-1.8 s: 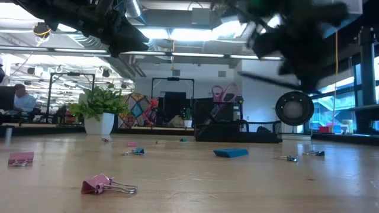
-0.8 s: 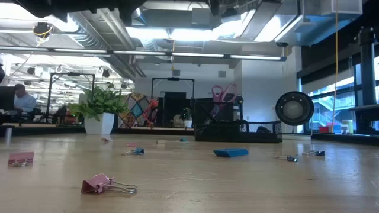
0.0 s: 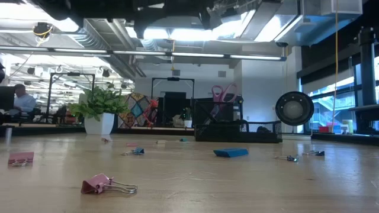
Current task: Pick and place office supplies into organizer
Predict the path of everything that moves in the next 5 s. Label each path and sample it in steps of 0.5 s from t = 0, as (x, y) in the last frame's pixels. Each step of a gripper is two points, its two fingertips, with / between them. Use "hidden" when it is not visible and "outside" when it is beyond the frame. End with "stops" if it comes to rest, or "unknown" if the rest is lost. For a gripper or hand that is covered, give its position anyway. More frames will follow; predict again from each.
black pen: (155, 6) (162, 6) (165, 6) (167, 6) (168, 7) (165, 9) (156, 12) (159, 2) hidden hidden (168, 1)
robot's left gripper: (172, 12)/(171, 1) (173, 12)/(173, 5) (173, 9)/(173, 8) (173, 11)/(173, 10) (173, 11)/(173, 11) (172, 18)/(172, 21) (169, 19)/(169, 22) (171, 7)/(170, 10) (171, 5)/(170, 8) outside/(170, 1) outside/(170, 3)
robot's right gripper: (164, 9)/(165, 12) (164, 11)/(166, 13) (165, 12)/(166, 14) (166, 13)/(169, 20) (177, 11)/(185, 32) (176, 2)/(185, 27) (172, 6)/(182, 28) outside/(175, 20) outside/(171, 12) outside/(166, 10) outside/(165, 6)

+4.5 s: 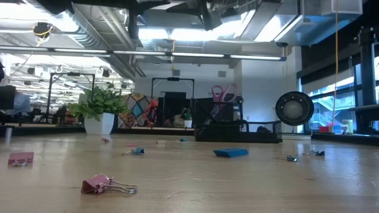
black pen: hidden (168, 1) (169, 2) (171, 5) (178, 15) (198, 37) (205, 74) (206, 83) (207, 93) (208, 102) (208, 108)
robot's left gripper: outside/(170, 1) outside/(170, 3) (170, 0)/(170, 4) outside/(169, 10) outside/(159, 5) (142, 1)/(146, 3) (153, 11)/(155, 8) (156, 31)/(157, 28) (152, 45)/(153, 42) stops
robot's right gripper: outside/(166, 10) outside/(165, 6) (163, 0)/(164, 4) (163, 1)/(164, 5) (171, 17)/(172, 20) (193, 33)/(194, 35) (198, 70)/(199, 71) (199, 80)/(200, 81) (200, 88)/(201, 89) (202, 100)/(203, 100) (203, 103)/(205, 104)

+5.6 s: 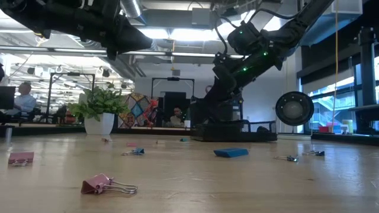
blue eraser: (231, 153) (231, 153) (231, 153) (231, 153) (231, 153) (231, 153) (231, 153) (234, 153) (220, 115) (214, 92) (217, 111)
robot's left gripper: (151, 46)/(152, 43) (151, 47)/(152, 44) (150, 50)/(151, 47) (150, 50)/(151, 48) (150, 51)/(151, 49) (149, 56)/(149, 54) (147, 60)/(148, 58) stops
robot's right gripper: (203, 103)/(206, 104) (203, 85)/(207, 88) (224, 36)/(223, 46) (230, 31)/(223, 41) (243, 97)/(225, 95) (248, 140)/(224, 135) (248, 165)/(226, 158) (242, 163)/(234, 161) (218, 108)/(214, 107) (220, 86)/(218, 86) (219, 110)/(217, 109)

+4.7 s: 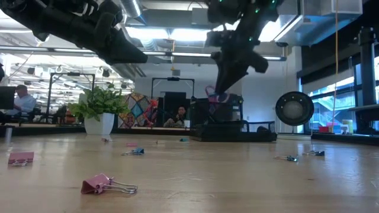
blue eraser: (217, 95) (217, 121) (218, 127) (218, 127) hidden hidden hidden hidden hidden hidden hidden
robot's right gripper: (219, 94)/(217, 93) (219, 119)/(217, 118) (218, 127)/(217, 126) (219, 128)/(217, 126) (220, 128)/(216, 125) (231, 95)/(230, 96) (262, 52)/(264, 60) (340, 12)/(347, 28) outside outside outside

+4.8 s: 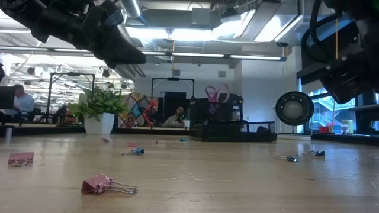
robot's left gripper: (146, 61)/(146, 58) (147, 59)/(147, 56) (147, 57)/(146, 54) (155, 19)/(151, 16) (212, 4)/(209, 6) outside outside outside outside outside outside

